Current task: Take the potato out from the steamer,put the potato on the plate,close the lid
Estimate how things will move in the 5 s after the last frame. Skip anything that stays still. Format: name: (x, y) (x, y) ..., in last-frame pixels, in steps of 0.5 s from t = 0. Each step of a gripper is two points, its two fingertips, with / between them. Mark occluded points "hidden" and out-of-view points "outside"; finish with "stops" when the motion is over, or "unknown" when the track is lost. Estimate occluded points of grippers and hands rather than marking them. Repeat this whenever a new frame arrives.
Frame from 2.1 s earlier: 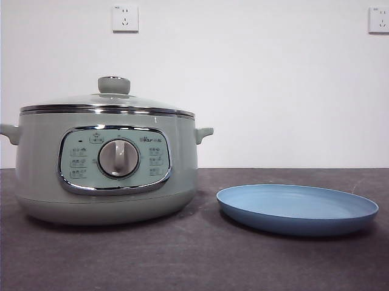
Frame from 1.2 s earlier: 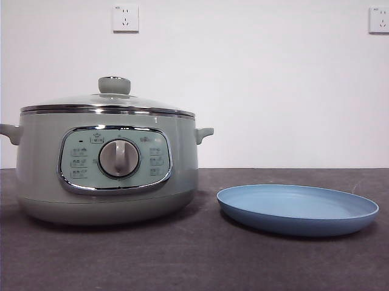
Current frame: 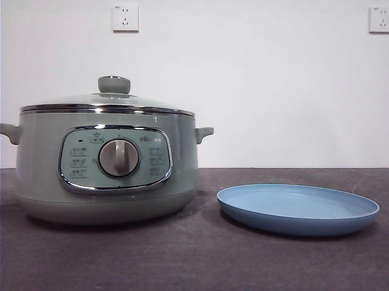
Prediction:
glass lid with grey knob: (108, 101) (108, 101) (108, 101) (108, 101) (107, 101) (106, 96) (101, 41) hidden hidden hidden hidden
left gripper: outside outside (91, 51)/(128, 35) (94, 88)/(133, 81) (100, 93)/(130, 90) (101, 82)/(129, 82) outside outside outside outside outside
right gripper: outside outside outside outside outside outside outside outside outside (93, 111)/(141, 118) (94, 144)/(139, 149)

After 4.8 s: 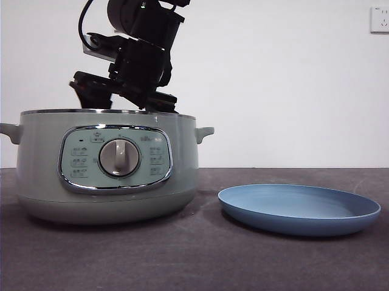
glass lid with grey knob: hidden hidden hidden hidden hidden hidden hidden (104, 38) (107, 70) (109, 99) (107, 101)
orange-brown potato: hidden hidden hidden (297, 69) (296, 156) (292, 188) (290, 193) stops
left gripper: outside outside outside outside outside outside outside (100, 13)/(128, 16) (103, 52)/(130, 53) (105, 88)/(131, 87) (99, 53)/(125, 48)
right gripper: (94, 144)/(139, 149) outside outside (284, 112)/(317, 104) (280, 145)/(312, 140) (275, 175)/(309, 172) (274, 130)/(314, 135) (286, 44)/(328, 59) (294, 10)/(336, 28) stops

